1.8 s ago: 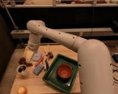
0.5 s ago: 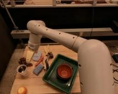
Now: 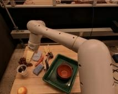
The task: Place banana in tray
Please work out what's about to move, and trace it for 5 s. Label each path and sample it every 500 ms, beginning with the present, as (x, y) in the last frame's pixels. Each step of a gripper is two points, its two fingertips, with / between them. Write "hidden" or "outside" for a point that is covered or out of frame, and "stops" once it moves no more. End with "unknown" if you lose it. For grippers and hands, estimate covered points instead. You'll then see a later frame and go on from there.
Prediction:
robot's right gripper: (35, 55)/(29, 64) (41, 50)/(32, 59) (49, 43)/(39, 54) (48, 43)/(39, 54) (46, 39)/(36, 48) (44, 38)/(34, 45) (46, 41)/(35, 46) (48, 42)/(37, 46) (48, 45)/(38, 48) (49, 46)/(39, 49) (50, 49)/(40, 52)

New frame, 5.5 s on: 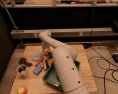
pale yellow banana: (47, 50) (44, 48) (41, 48) (38, 48) (36, 49) (36, 54) (39, 62) (43, 70) (48, 72) (48, 73) (48, 74)
robot's right gripper: (48, 51)/(42, 53) (45, 51)/(44, 51) (42, 45)/(42, 46) (41, 47)/(41, 47) (40, 52)/(40, 53) (40, 54)/(40, 55) (44, 66)/(43, 67) (49, 74)/(49, 75) (53, 75)/(53, 76) (53, 75)/(52, 80) (53, 74)/(52, 81)

